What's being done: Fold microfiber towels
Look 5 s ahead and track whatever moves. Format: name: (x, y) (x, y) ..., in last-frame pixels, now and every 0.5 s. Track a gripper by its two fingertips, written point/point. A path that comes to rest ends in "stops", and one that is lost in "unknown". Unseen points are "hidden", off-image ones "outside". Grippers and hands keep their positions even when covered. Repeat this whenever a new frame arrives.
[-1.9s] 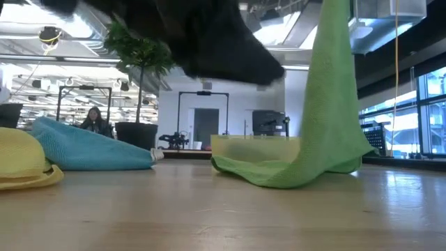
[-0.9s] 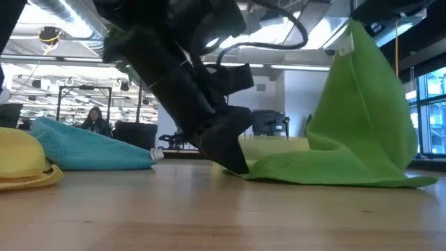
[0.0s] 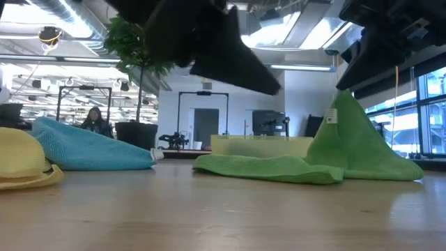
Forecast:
green microfiber towel: (333, 153) (333, 153) (333, 153) (331, 151) (309, 134) (263, 107) (246, 95) (250, 82) (254, 81) (242, 78) (220, 87)
robot's left gripper: (276, 86)/(281, 89) (320, 146)/(331, 158) (312, 171)/(322, 183) (306, 175)/(306, 175) (288, 41)/(288, 41) outside outside outside outside outside outside
robot's right gripper: (341, 80)/(341, 80) (342, 79)/(342, 79) (340, 78)/(340, 78) (340, 78)/(340, 78) (344, 70)/(344, 70) (313, 20)/(313, 20) (308, 4)/(308, 4) outside outside outside outside

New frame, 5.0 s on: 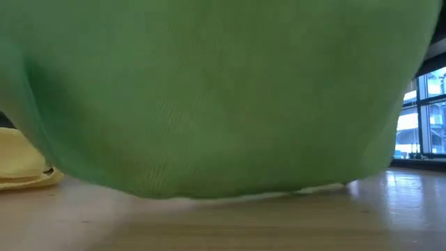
green microfiber towel: (216, 84) (267, 120) (261, 126) (251, 136) (258, 145) (254, 148) (253, 150) (257, 155) (266, 157) (272, 161) (272, 170)
robot's left gripper: outside outside (179, 68)/(179, 68) (178, 81)/(178, 81) (173, 110)/(173, 110) (188, 120)/(188, 120) (194, 100)/(194, 100) (198, 128)/(198, 128) (184, 133)/(184, 133) (181, 142)/(177, 145) (149, 155)/(139, 156)
robot's right gripper: outside outside (347, 52)/(347, 52) (341, 82)/(341, 82) (357, 112)/(357, 112) (327, 75)/(327, 75) (328, 84)/(328, 84) (352, 114)/(352, 114) (383, 112)/(383, 112) (400, 111)/(393, 114) (384, 99)/(368, 106)

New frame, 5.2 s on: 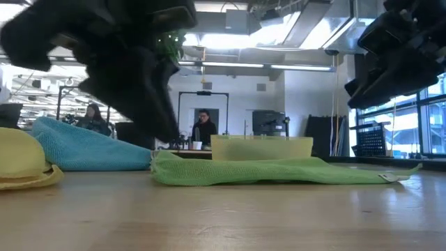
robot's left gripper: (178, 135)/(173, 137) (284, 11)/(283, 5) (220, 8)/(219, 6) (183, 35)/(183, 34) (181, 63)/(181, 63) (198, 119)/(198, 119) (202, 133)/(202, 133) (172, 163)/(172, 163) (227, 156)/(227, 156) (221, 115)/(221, 115) (220, 131)/(220, 131)
robot's right gripper: (366, 90)/(351, 98) (335, 50)/(324, 59) (335, 31)/(325, 39) (305, 28)/(299, 35) (295, 105)/(295, 106) (323, 100)/(321, 102) (350, 140)/(350, 140) (353, 173)/(353, 173) (343, 170)/(342, 170) (331, 140)/(331, 140) (305, 103)/(305, 103)

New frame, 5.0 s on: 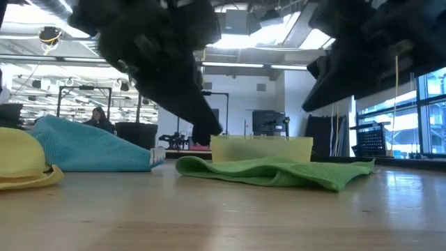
green microfiber towel: (277, 172) (277, 172) (277, 172) (282, 173) (298, 174) (317, 175) (334, 176) (337, 176) stops
robot's left gripper: (220, 131)/(220, 131) (228, 139)/(228, 139) (217, 157)/(217, 157) (213, 162)/(213, 162) (214, 163)/(214, 163) (231, 161)/(231, 161) (246, 187)/(246, 187) (244, 188)/(244, 188) (243, 190)/(243, 190) (244, 189)/(244, 189) (254, 181)/(254, 181)
robot's right gripper: (305, 103)/(305, 103) (286, 112)/(285, 112) (248, 150)/(248, 149) (282, 172)/(282, 171) (325, 186)/(324, 185) (349, 193)/(348, 192) (366, 179)/(364, 178) (427, 186)/(424, 185) outside (398, 163)/(396, 162) (394, 164)/(391, 163)

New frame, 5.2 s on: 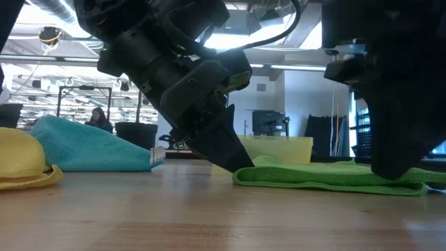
green microfiber towel: (339, 177) (341, 174) (341, 172) (337, 173) (331, 176) (330, 176) (326, 172) (325, 171) (327, 174) stops
robot's left gripper: (253, 182)/(253, 182) (253, 182)/(253, 182) (252, 182)/(252, 182) (247, 180)/(247, 180) (244, 176)/(244, 176) (245, 174)/(245, 174) (245, 175)/(245, 175) (244, 175)/(244, 175) (243, 175)/(243, 175) (244, 175)/(244, 175) (240, 177)/(240, 177)
robot's right gripper: (397, 168)/(387, 165) (413, 184)/(403, 178) outside outside outside (418, 182)/(409, 178) (379, 141)/(373, 139) (393, 170)/(386, 167) outside (426, 108)/(416, 108) outside

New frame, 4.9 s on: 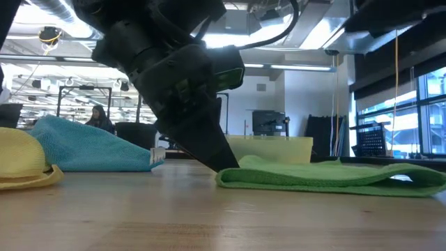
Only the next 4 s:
robot's left gripper: (241, 177)/(241, 177) (242, 174)/(242, 174) (243, 173)/(243, 173) (243, 170)/(243, 170) (247, 164)/(250, 163) (264, 93)/(268, 82) (247, 64)/(241, 54) (214, 142)/(194, 161) (230, 166)/(211, 184)
robot's right gripper: (361, 7)/(353, 13) (365, 35)/(357, 41) (374, 25)/(365, 33) (374, 34)/(365, 41) (362, 41)/(354, 47) (362, 33)/(354, 39) (411, 41)/(376, 58) (437, 74)/(380, 82) (430, 77)/(380, 86)

